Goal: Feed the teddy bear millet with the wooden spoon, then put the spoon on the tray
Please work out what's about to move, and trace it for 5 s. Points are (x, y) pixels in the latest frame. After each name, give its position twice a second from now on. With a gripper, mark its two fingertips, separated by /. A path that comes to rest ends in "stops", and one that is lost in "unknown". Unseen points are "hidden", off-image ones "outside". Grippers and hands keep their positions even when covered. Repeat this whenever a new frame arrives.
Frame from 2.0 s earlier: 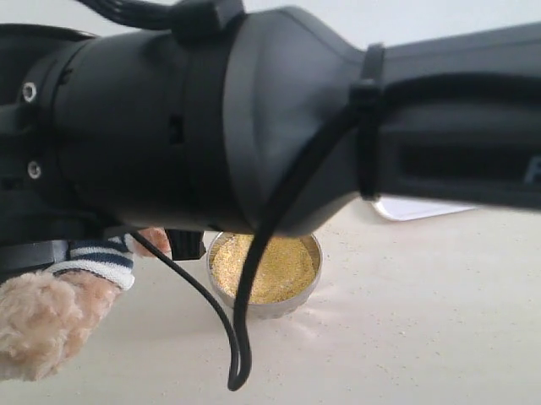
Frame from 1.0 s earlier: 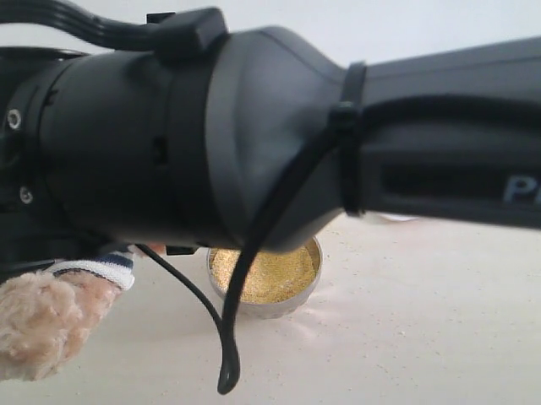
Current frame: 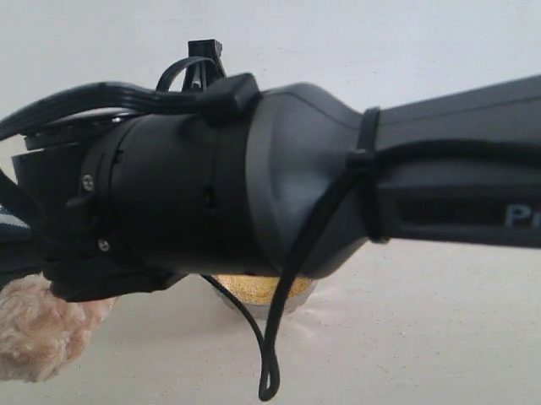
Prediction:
wooden spoon: hidden (139, 133) hidden (328, 174) (357, 220) (362, 252) (355, 242) hidden hidden hidden hidden
robot's right gripper: (243, 161)/(241, 142) (228, 143)/(226, 124) (273, 142)/(281, 121) (396, 259)/(410, 243) (416, 314)/(432, 299) (448, 339)/(460, 321) (420, 273)/(424, 252) (373, 240)/(373, 220) (379, 223)/(377, 205) (381, 242)/(377, 225) (378, 251)/(375, 234)

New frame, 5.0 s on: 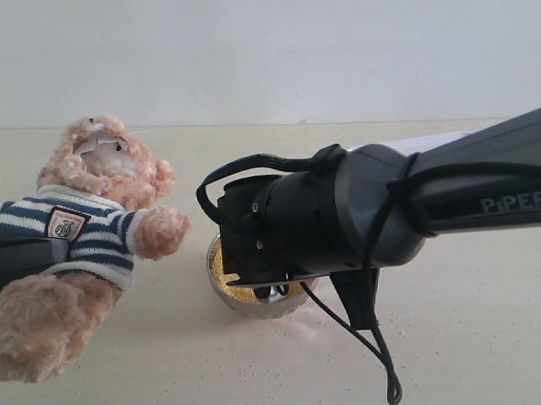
wooden spoon: hidden hidden hidden (300, 272) (303, 267) (311, 263) (308, 260) (298, 258) (268, 224) (226, 178) (196, 168)
robot's right gripper: (378, 251)/(375, 234) (376, 259)/(373, 242) (361, 264)/(360, 246) (360, 287)/(359, 269) (359, 288)/(361, 270) (361, 294)/(366, 276) (347, 306)/(356, 289) (344, 316)/(354, 300) (335, 278)/(344, 261) (273, 238)/(283, 221) (244, 232)/(253, 215)

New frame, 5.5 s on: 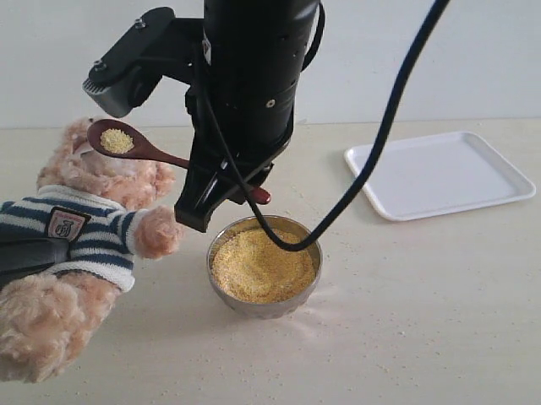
wooden spoon: (167, 158) (173, 175) (163, 175) (159, 171) (144, 143) hidden hidden hidden (135, 150) (132, 135) (129, 127)
robot's right gripper: (230, 204)/(239, 189) (233, 214)/(241, 199) (228, 205)/(234, 188) (223, 194)/(225, 177) (206, 161)/(208, 142) (222, 168)/(224, 149) (221, 169)/(221, 151) (218, 163)/(219, 145) (217, 174)/(217, 156) (211, 163)/(211, 144) (222, 164)/(223, 145)

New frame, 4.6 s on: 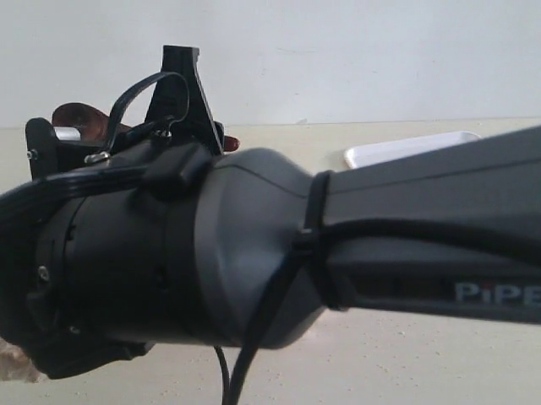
wooden spoon: (131, 131) hidden hidden (495, 173) (477, 258) (454, 289) (434, 201) (423, 136) (407, 144) (403, 157) (399, 170)
robot's right gripper: (210, 156)/(211, 137) (239, 173)/(243, 155) (370, 131)/(385, 114) (514, 246)/(535, 241) (502, 324)/(522, 320) (482, 385)/(498, 379) (451, 233)/(467, 231) (429, 170)/(442, 168) (412, 178)/(424, 176) (408, 188)/(420, 186) (406, 197)/(419, 195)

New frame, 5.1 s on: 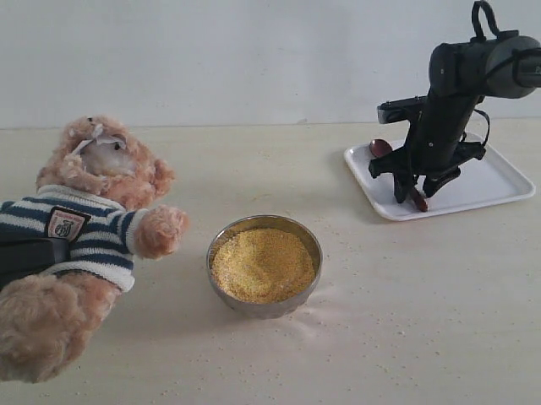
robot's right gripper: (396, 199)/(424, 194) (386, 116)/(413, 112) (481, 164)/(483, 164) outside outside outside outside outside stops

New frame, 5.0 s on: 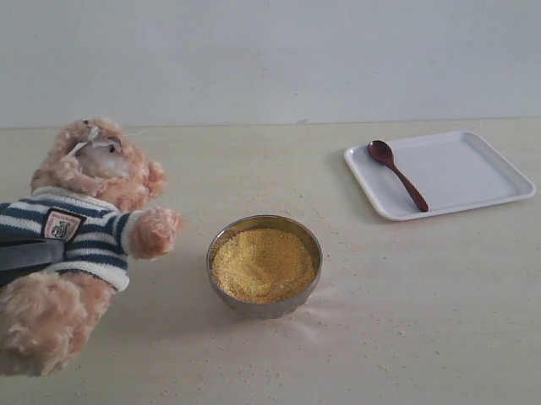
teddy bear in striped sweater: (73, 245) (65, 264) (69, 278) (77, 289) (92, 289) (107, 290) (114, 288) (111, 289) stops
robot's left gripper: (49, 258)/(66, 249) (27, 278)/(48, 268) (46, 290)/(66, 280) (54, 297)/(77, 286) (61, 289)/(91, 272) (71, 278)/(98, 261) (60, 222)/(83, 204) (21, 171)/(45, 162) outside outside outside

